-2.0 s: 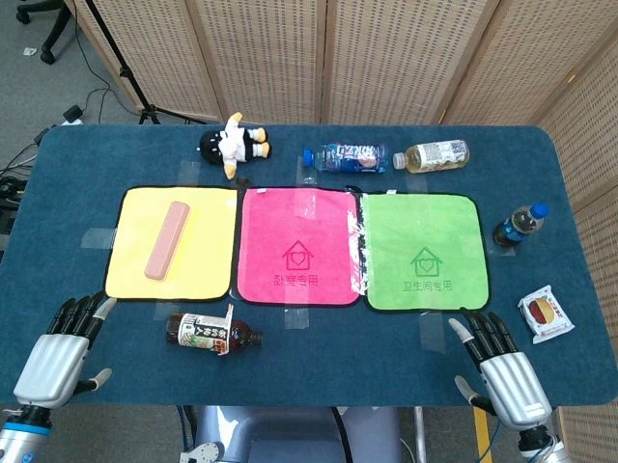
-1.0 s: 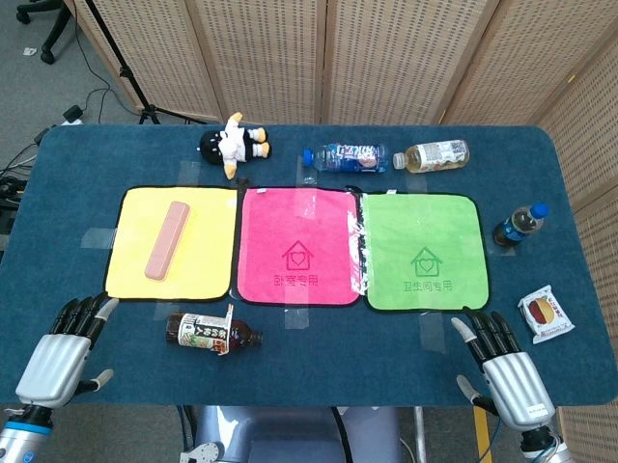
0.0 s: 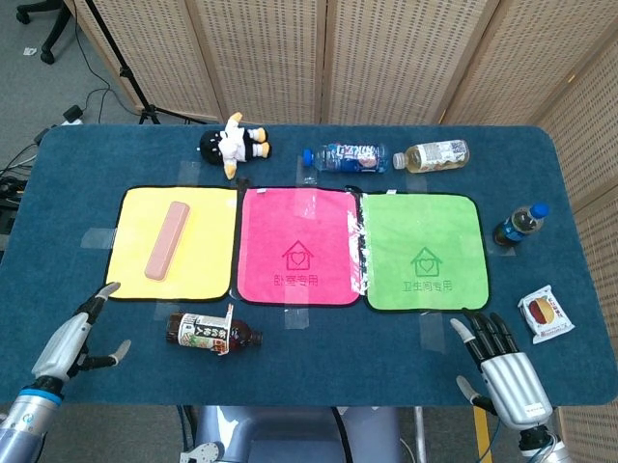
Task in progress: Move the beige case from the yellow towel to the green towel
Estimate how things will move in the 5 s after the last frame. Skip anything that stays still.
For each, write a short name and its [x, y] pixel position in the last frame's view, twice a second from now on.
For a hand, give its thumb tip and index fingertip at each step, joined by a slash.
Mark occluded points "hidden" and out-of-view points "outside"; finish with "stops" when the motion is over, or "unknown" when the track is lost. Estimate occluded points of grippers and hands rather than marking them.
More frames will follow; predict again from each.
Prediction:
beige case: [167, 240] [167, 240] [167, 240] [167, 240] [167, 240] [167, 240] [170, 240] [184, 242] [202, 244] [215, 245] [222, 245]
left robot hand: [128, 341]/[119, 285] [117, 265]/[112, 235] [133, 243]/[125, 219] [141, 237]/[132, 214] [150, 240]/[141, 218] [162, 239]/[153, 217] [172, 238]/[163, 214] [188, 241]/[181, 216] [204, 243]/[198, 217] [218, 245]/[212, 219] [224, 244]/[219, 217]
right robot hand: [459, 377]/[452, 320] [459, 374]/[451, 317] [462, 370]/[455, 313] [466, 366]/[462, 311] stops

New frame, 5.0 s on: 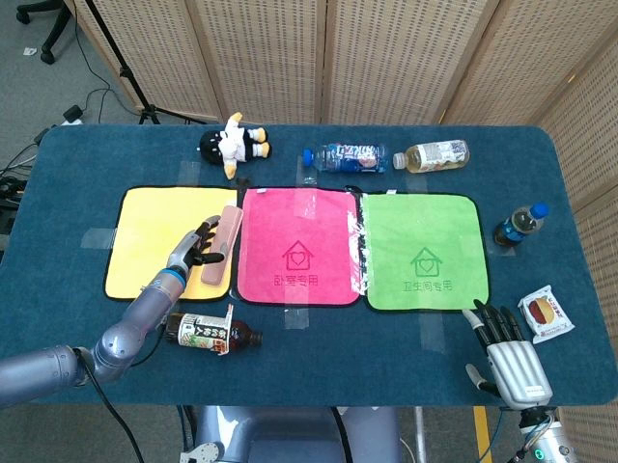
beige case: [222, 245] [233, 246] [246, 248] [256, 247] [267, 246] [278, 245] [290, 246] [303, 248] stops
left robot hand: [224, 244]/[219, 217] [235, 245]/[231, 218] [248, 247]/[244, 219] [259, 248]/[256, 220] [271, 248]/[267, 219] [283, 249]/[280, 220] [296, 251]/[293, 221] [308, 253]/[305, 222] [293, 243]/[289, 208] [240, 242]/[240, 191] [179, 291]/[192, 235]

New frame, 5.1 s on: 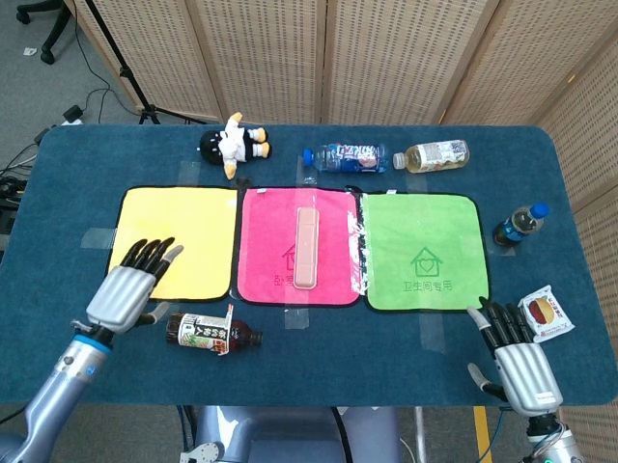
left robot hand: [167, 304]/[182, 247] [127, 364]/[138, 304] [123, 371]/[136, 311] [128, 373]/[143, 313] [134, 374]/[149, 315] [135, 370]/[149, 311] [133, 366]/[146, 308] [134, 366]/[146, 308] [139, 370]/[152, 312] stops
right robot hand: [470, 365]/[468, 310] [477, 362]/[480, 305] [473, 364]/[473, 307] [450, 359]/[441, 307] [400, 333]/[376, 290] [338, 305]/[317, 272] [294, 291]/[278, 268] [277, 284]/[267, 263] [274, 274]/[263, 252] [280, 269]/[269, 248] [290, 263]/[279, 242]

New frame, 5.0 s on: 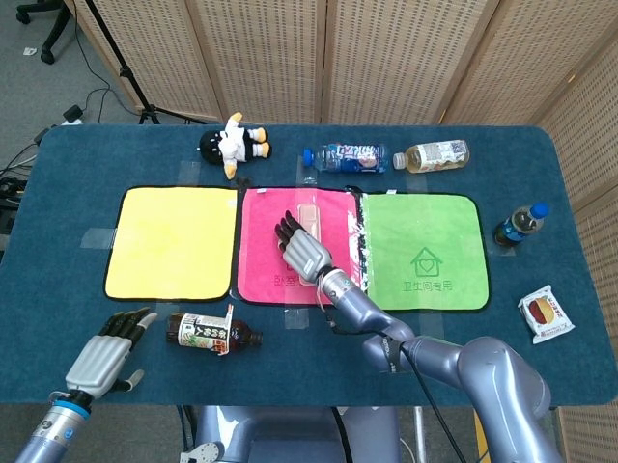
beige case: [309, 245] [316, 244] [330, 243] [340, 246] [349, 248] [354, 248] [359, 245] stops
right robot hand: [290, 263]/[279, 242] [308, 258]/[296, 238] [324, 254]/[314, 233] [340, 254]/[329, 233] [358, 250]/[347, 229] [374, 247]/[364, 227] [390, 246]/[381, 227] [396, 244]/[387, 224] [386, 247]/[376, 227] [348, 253]/[337, 232] [320, 271]/[309, 250]

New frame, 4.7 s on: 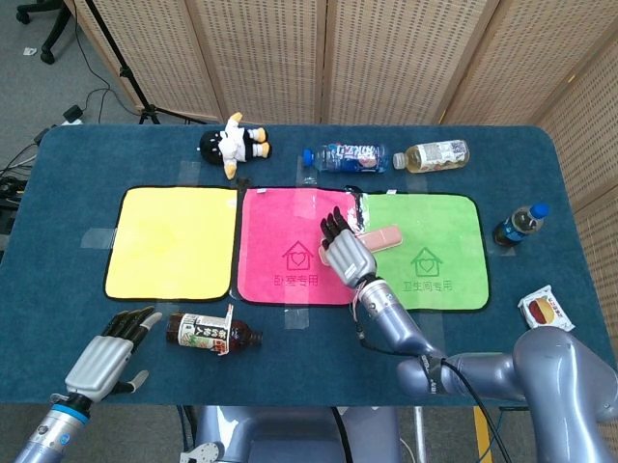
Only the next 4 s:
beige case: [360, 245] [360, 245] [360, 245] [363, 245] [378, 242] [396, 239] [415, 236] stops
left robot hand: [147, 372]/[160, 314] [148, 373]/[162, 315] [148, 373]/[163, 315] [149, 374]/[163, 316] [150, 375]/[164, 317] [151, 375]/[165, 317] [152, 375]/[165, 317] [147, 369]/[159, 312] [131, 359]/[138, 300]
right robot hand: [332, 262]/[322, 242] [312, 277]/[301, 256] [316, 277]/[306, 257] [322, 277]/[312, 256] [338, 271]/[328, 251] [356, 267]/[347, 247] [375, 265]/[366, 245] [344, 271]/[334, 250] [341, 288]/[323, 258]

